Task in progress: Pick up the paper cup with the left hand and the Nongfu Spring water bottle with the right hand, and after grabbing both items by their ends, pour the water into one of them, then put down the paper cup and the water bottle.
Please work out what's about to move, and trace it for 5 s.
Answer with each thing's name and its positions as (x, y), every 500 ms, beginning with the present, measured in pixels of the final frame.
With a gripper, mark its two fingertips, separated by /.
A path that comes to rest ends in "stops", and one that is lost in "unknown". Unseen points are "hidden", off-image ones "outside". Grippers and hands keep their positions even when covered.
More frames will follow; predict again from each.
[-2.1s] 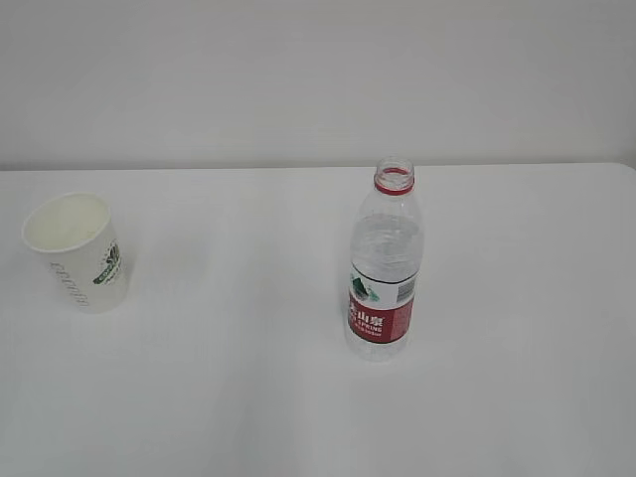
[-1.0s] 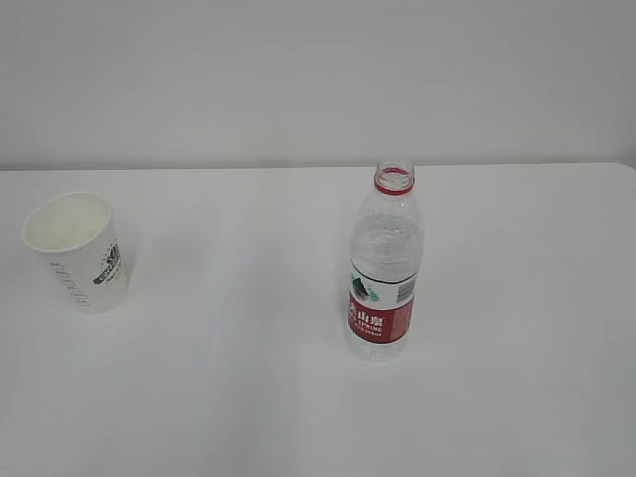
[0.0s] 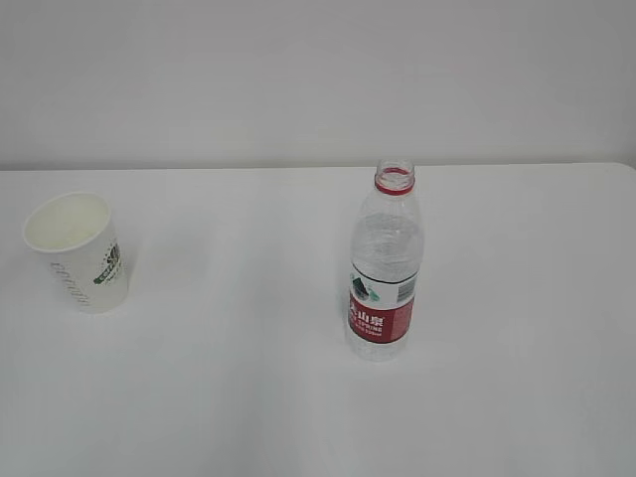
robot's right gripper: outside outside outside outside outside outside outside outside outside (613, 66)/outside (602, 128)/outside

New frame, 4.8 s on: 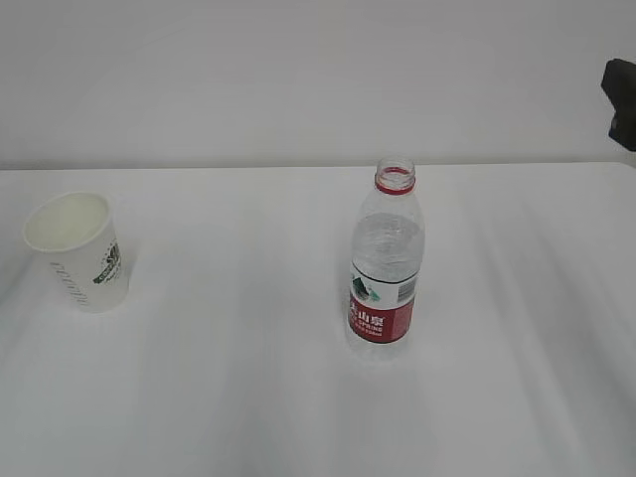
robot's left gripper: outside outside outside/(9, 324) (1, 319)/(45, 324) (13, 333)/(51, 338) (18, 331)/(54, 335) (21, 331)/(56, 335) (19, 324)/(79, 346) (22, 327)/(85, 344) (26, 328)/(86, 345) (29, 329)/(84, 345)
robot's right gripper: (616, 82)/outside (583, 192)/outside (551, 324)/(608, 312) (514, 365)/(564, 344) (521, 359)/(572, 341) (512, 364)/(562, 346) (501, 375)/(548, 349) (488, 390)/(532, 356) (465, 379)/(510, 341) (435, 380)/(477, 335) (424, 339)/(466, 297)

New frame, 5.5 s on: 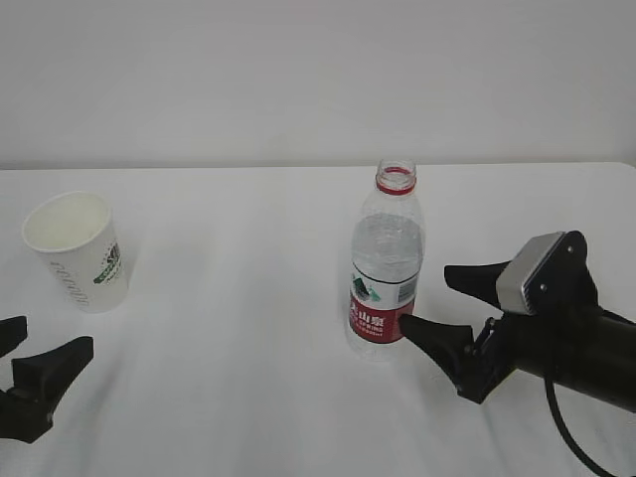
clear water bottle with red label: (384, 263) (384, 261) (383, 261) (375, 264) (368, 262) (367, 256) (369, 239) (398, 210) (474, 223) (534, 221) (543, 218)
robot's left gripper: (30, 329)/(84, 345) (30, 329)/(84, 345) (29, 329)/(83, 345) (28, 329)/(82, 344) (28, 329)/(82, 344) (28, 329)/(82, 344) (28, 329)/(82, 344) (28, 329)/(82, 344) (28, 329)/(82, 344) (28, 329)/(82, 344) (8, 325)/(65, 337)
robot's right gripper: (407, 322)/(445, 280) (387, 320)/(420, 278) (359, 313)/(389, 272) (329, 305)/(356, 263) (332, 301)/(354, 267) (332, 298)/(352, 267) (333, 278)/(354, 247) (343, 244)/(368, 213) (428, 269)/(460, 242) (472, 262)/(512, 237) (477, 258)/(517, 234)

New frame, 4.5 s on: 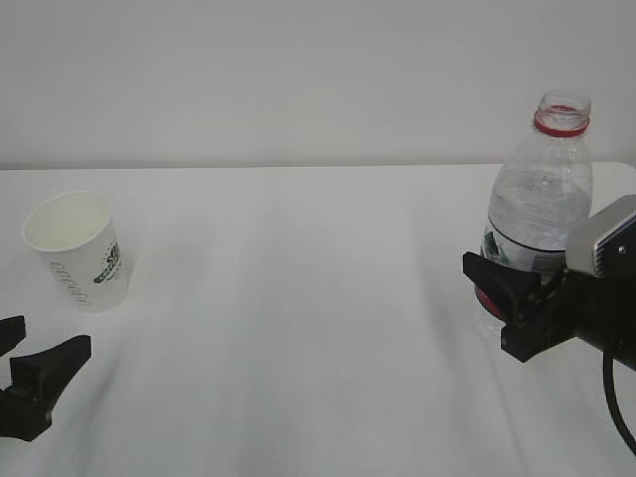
white paper cup: (79, 252) (79, 252) (79, 252) (79, 252) (79, 252) (79, 252) (79, 252) (81, 252) (95, 244) (107, 237) (112, 234)
clear water bottle with red label: (536, 221) (543, 218) (541, 219) (539, 222) (534, 230) (528, 236) stops
robot's left gripper: (28, 329)/(82, 344) (8, 325)/(64, 337) outside/(32, 297) (19, 288)/(65, 298) (15, 292)/(61, 301) (15, 282)/(62, 296) (45, 333)/(90, 347) (40, 280)/(86, 296) (41, 252)/(87, 265) (80, 253)/(123, 267) (93, 256)/(136, 273)
robot's right gripper: (473, 261)/(512, 236) (477, 258)/(517, 234) (476, 258)/(516, 234) (473, 265)/(513, 240) (470, 275)/(508, 250) stops

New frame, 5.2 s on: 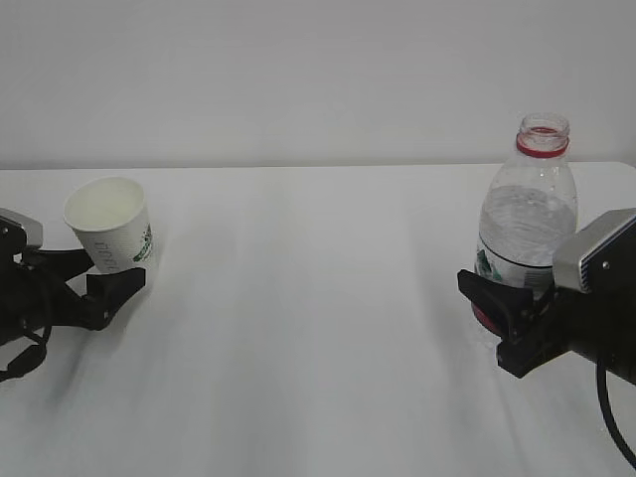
white paper cup: (113, 233) (114, 231) (115, 233) (115, 246) (99, 252) (103, 271) (127, 300) (163, 329) (204, 355) (271, 352) (302, 362)
clear water bottle with red label: (525, 240) (525, 242) (526, 244) (526, 244) (526, 245) (522, 247) (520, 249) (517, 251) (515, 253) stops
robot's left gripper: (94, 259)/(138, 276) (105, 234)/(148, 251) (119, 238)/(149, 251) (112, 249)/(141, 264) (97, 256)/(129, 272) (109, 272)/(137, 296) (134, 302)/(153, 333) (175, 329)/(190, 369) (218, 351)/(228, 401) (292, 342)/(301, 403) (312, 353)/(320, 417)
robot's right gripper: (466, 278)/(504, 252) (467, 282)/(504, 256) (467, 284)/(505, 258) (467, 284)/(505, 258) (465, 285)/(502, 259) (462, 288)/(498, 261) (460, 290)/(496, 262) (457, 293)/(492, 264) stops

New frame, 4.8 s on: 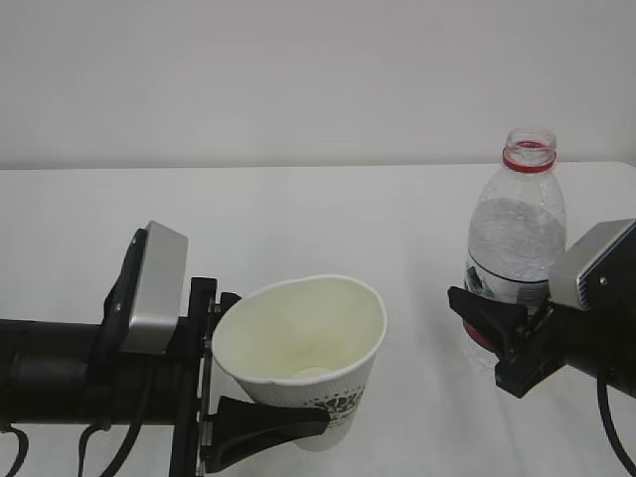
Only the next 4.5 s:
white paper cup: (302, 356) (302, 371) (302, 372) (294, 332) (300, 299) (304, 291) (305, 297) (305, 302) stops
clear water bottle with red label: (515, 253) (511, 258) (503, 264) (512, 244) (525, 221) (514, 193) (489, 160) (464, 129) (455, 124) (447, 119)
robot's left gripper: (313, 349)/(322, 414) (312, 365)/(318, 431) (312, 366)/(318, 431) (307, 327)/(318, 390) (310, 282)/(322, 341) (312, 290)/(321, 352) (312, 299)/(320, 362) (313, 299)/(320, 363) (318, 299)/(325, 365) (322, 299)/(327, 367)
robot's right gripper: (454, 296)/(489, 266) (452, 299)/(485, 268) (443, 310)/(474, 275) (447, 288)/(480, 251) (454, 268)/(490, 230) (459, 243)/(494, 203) (438, 219)/(469, 171) (420, 196)/(446, 141) (418, 202)/(436, 141) (416, 174)/(433, 110)

